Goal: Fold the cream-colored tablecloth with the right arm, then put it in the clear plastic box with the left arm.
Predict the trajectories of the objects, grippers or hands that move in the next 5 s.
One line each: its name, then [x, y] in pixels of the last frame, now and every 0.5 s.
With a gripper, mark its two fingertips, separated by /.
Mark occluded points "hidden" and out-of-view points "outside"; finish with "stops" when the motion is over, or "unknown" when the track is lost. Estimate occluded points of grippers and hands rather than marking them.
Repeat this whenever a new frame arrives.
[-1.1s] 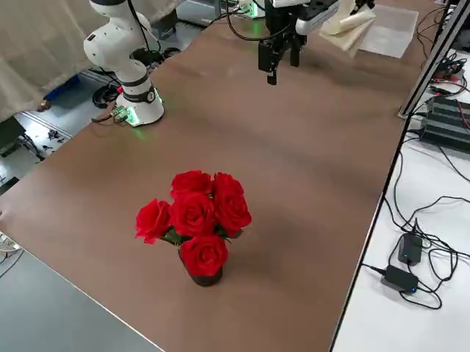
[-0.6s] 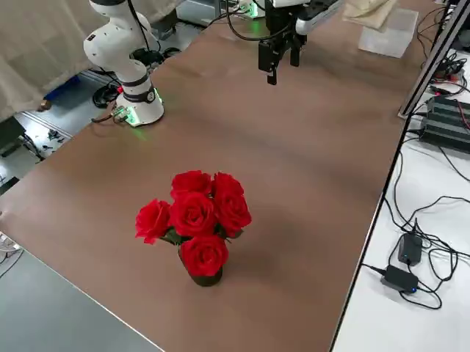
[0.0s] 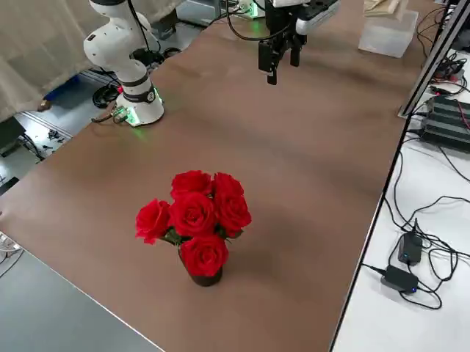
cream-colored tablecloth: [385, 4] [388, 8] [391, 14] [393, 19] [393, 20] [393, 21] [387, 22] [381, 23] stops
robot's left gripper: outside outside outside [401, 8]/[404, 8] [400, 11]/[406, 11] outside outside outside outside outside outside

